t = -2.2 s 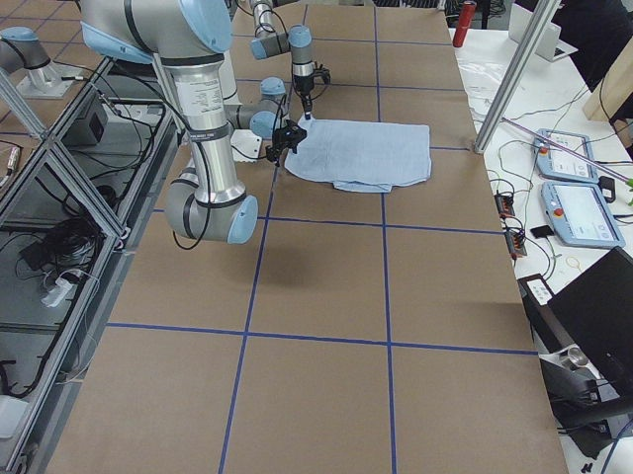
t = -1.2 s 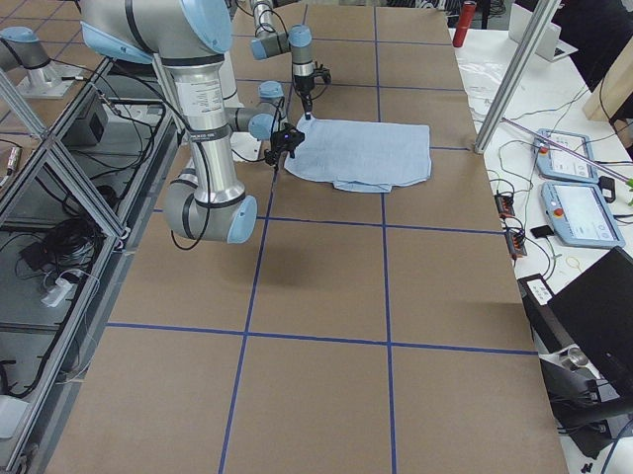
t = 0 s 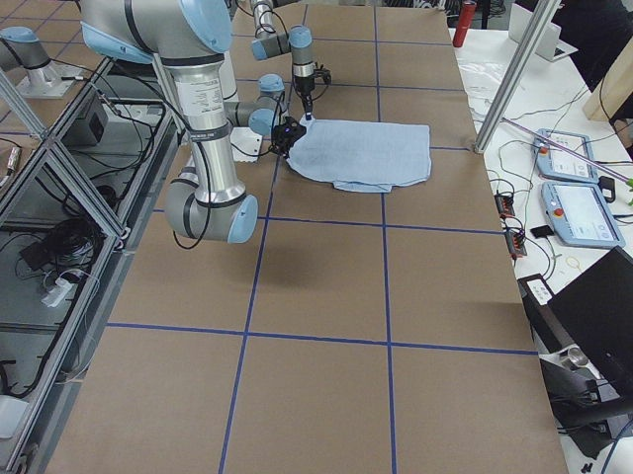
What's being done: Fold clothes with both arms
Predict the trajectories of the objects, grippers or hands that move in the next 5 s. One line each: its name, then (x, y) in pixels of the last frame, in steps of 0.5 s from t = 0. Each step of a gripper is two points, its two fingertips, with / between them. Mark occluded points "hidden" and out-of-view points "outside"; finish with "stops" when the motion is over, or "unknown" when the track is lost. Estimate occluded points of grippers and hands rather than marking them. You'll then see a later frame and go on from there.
robot's left gripper: (309, 119)/(309, 119) (309, 120)/(309, 120) (309, 120)/(309, 120) (309, 119)/(309, 120) (309, 120)/(309, 120) (309, 120)/(309, 120) (309, 120)/(309, 120) (309, 121)/(309, 121) (310, 120)/(310, 120) (312, 112)/(312, 112) (302, 104)/(302, 104)
robot's right gripper: (286, 159)/(286, 159) (288, 158)/(285, 160) (294, 150)/(279, 162) (295, 150)/(279, 162) (295, 153)/(279, 165) (295, 155)/(280, 166) (293, 156)/(282, 164) (290, 158)/(286, 161) (288, 156)/(288, 156) (288, 150)/(288, 150) (284, 134)/(284, 134)

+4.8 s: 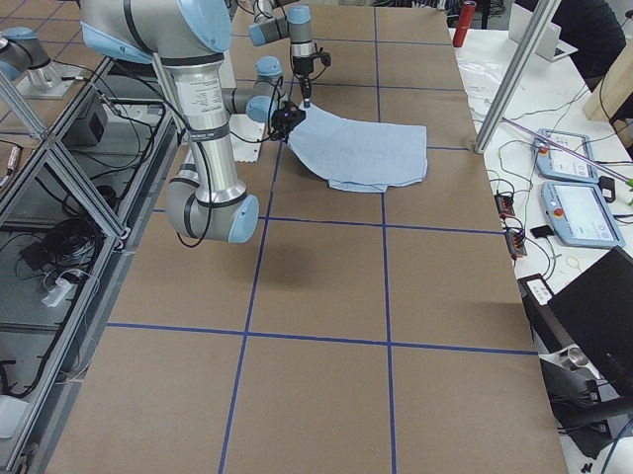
light blue shirt: (356, 151) (338, 146) (321, 142) (324, 146) (331, 148) (337, 149) (340, 148) (342, 147) stops
robot's left gripper: (307, 107)/(307, 107) (286, 94)/(286, 94) (268, 84)/(268, 85) (298, 91)/(298, 91) (325, 99)/(325, 99) (344, 102)/(344, 102) (357, 109)/(358, 109) (365, 112)/(365, 112) (374, 118)/(374, 118) (377, 117)/(377, 117) (377, 112)/(383, 116)
robot's right gripper: (286, 142)/(286, 142) (275, 124)/(275, 124) (261, 115)/(261, 115) (284, 126)/(284, 126) (317, 132)/(317, 132) (343, 137)/(343, 137) (362, 138)/(362, 138) (368, 143)/(368, 143) (370, 147)/(370, 147) (370, 148)/(370, 148) (376, 148)/(367, 157)

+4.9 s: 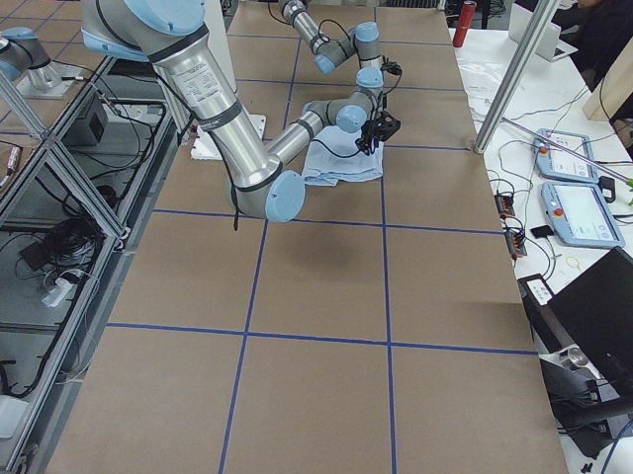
robot's left gripper: (376, 114)/(382, 117) (379, 99)/(388, 106) (378, 65)/(383, 74) (378, 32)/(378, 43) outside/(368, 8) outside outside outside outside stops
robot's right gripper: (375, 148)/(367, 156) (380, 143)/(367, 158) (386, 155)/(380, 173) (382, 196)/(383, 218) (358, 252)/(364, 281) (350, 269)/(356, 300) (335, 287)/(338, 320) (326, 299)/(323, 334) (325, 303)/(321, 339) (322, 311)/(317, 347) (327, 312)/(322, 349)

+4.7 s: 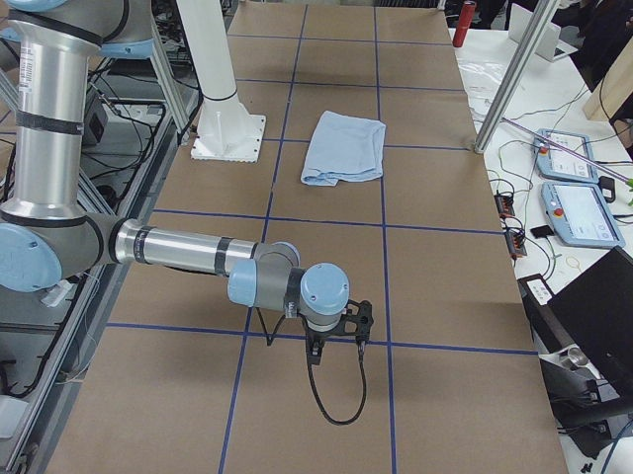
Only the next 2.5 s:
robot's right gripper: (321, 316)/(315, 352) (333, 305)/(328, 341) (335, 297)/(331, 332) stops

